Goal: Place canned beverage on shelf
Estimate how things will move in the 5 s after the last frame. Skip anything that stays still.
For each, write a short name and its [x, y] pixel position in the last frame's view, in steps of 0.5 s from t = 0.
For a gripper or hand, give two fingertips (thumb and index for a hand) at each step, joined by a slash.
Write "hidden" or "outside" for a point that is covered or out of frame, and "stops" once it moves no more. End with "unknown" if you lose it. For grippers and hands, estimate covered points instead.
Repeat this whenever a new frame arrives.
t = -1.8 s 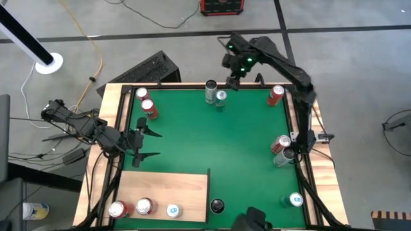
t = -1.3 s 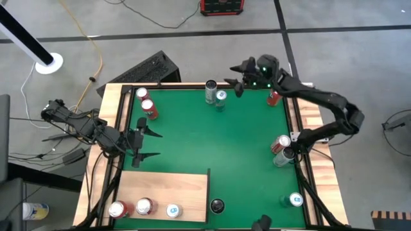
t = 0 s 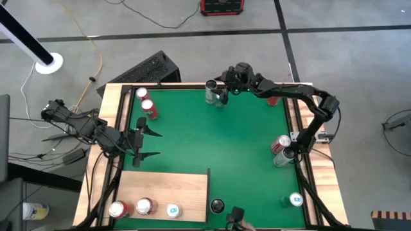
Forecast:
silver can with black lid: [211, 92] [211, 92] [211, 92] [211, 92] [211, 92] [211, 92] [211, 92] [211, 92] [211, 93] [202, 101] [200, 157]
hand on the right: [230, 230]/[241, 221] [230, 230]/[242, 221] [230, 230]/[243, 221] [228, 228]/[242, 214] [225, 225]/[239, 212] [226, 225]/[240, 212] [226, 226]/[239, 213] outside outside outside outside
robot's right gripper: [210, 90]/[214, 80] [208, 88]/[213, 78] [209, 89]/[214, 78] [209, 88]/[215, 75] [206, 89]/[212, 77] [207, 89]/[213, 77] [208, 90]/[213, 79] [206, 91]/[211, 81] [208, 91]/[211, 83] [204, 101]/[203, 90] [205, 165]/[200, 150]

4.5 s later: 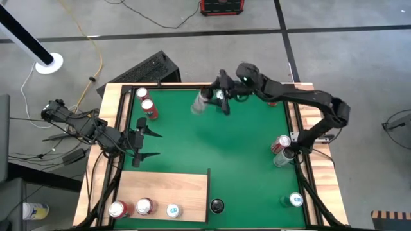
silver can with black lid: [202, 101] [200, 157] [197, 192] [194, 210] stops
robot's right gripper: [204, 101]/[203, 90] [205, 165]/[200, 150] [201, 209]/[192, 194] [199, 219]/[189, 205] [197, 224]/[187, 211] [197, 222]/[187, 210] [196, 223]/[186, 211] [198, 222]/[188, 210] [199, 223]/[187, 208] [198, 222]/[186, 207] [199, 216]/[188, 200]

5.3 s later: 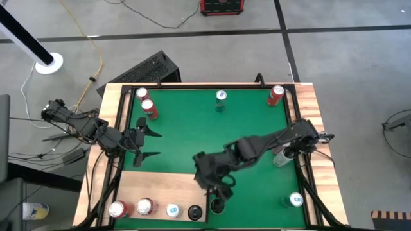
robot's left gripper: [162, 137]/[161, 152] [164, 131]/[164, 147] [163, 123]/[165, 139] [148, 87]/[157, 99] [131, 77]/[143, 83] [137, 86]/[147, 91] [143, 89]/[150, 96] [146, 97]/[151, 107] [148, 98]/[152, 108] [147, 102]/[151, 111] [146, 106]/[148, 114]
robot's right gripper: [204, 193]/[194, 178] [216, 143]/[211, 127] [225, 112]/[232, 101] [223, 120]/[228, 109] [222, 128]/[226, 115] [222, 133]/[226, 120] stops

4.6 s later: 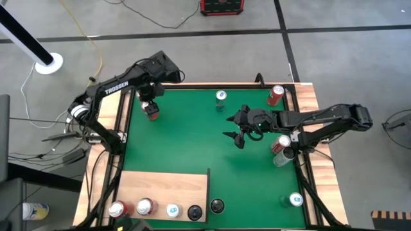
bright red soda can: [150, 110] [150, 110] [149, 115] [144, 136] [135, 161] [130, 175] [127, 186] [127, 190] stops
robot's left gripper: [147, 102]/[151, 112] [146, 105]/[149, 113] [147, 106]/[149, 114] [141, 126]/[142, 136] [134, 152]/[134, 163] [127, 167]/[131, 178] [123, 180]/[129, 190] [122, 183]/[129, 193] [122, 186]/[128, 196] stops

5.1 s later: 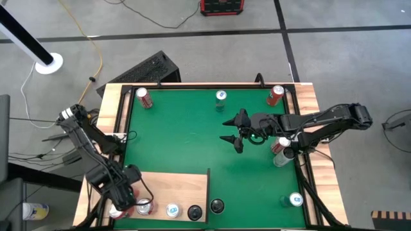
robot's left gripper: [121, 185]/[127, 198] [123, 184]/[128, 197] [123, 184]/[128, 197] [122, 184]/[127, 199] [133, 169]/[135, 185] [142, 181]/[142, 182] [137, 186]/[137, 186] [133, 187]/[133, 187] [131, 188]/[131, 188] [146, 168]/[146, 169] [142, 104]/[145, 109]

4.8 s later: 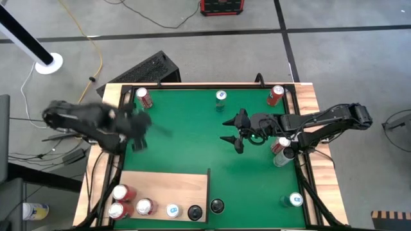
maroon and white soda can: [145, 98] [145, 98] [145, 98] [145, 98] [145, 98] [146, 99] [148, 99] [149, 109] [151, 133] [152, 157] [153, 172]
robot's left gripper: [146, 124]/[147, 128] [142, 89]/[148, 93] [139, 83]/[148, 89] [140, 87]/[150, 95] [140, 88]/[149, 97] [139, 92]/[145, 98] [141, 93]/[146, 99] [146, 97]/[150, 104] [149, 120]/[152, 128] [145, 149]/[149, 158] [145, 172]/[150, 182]

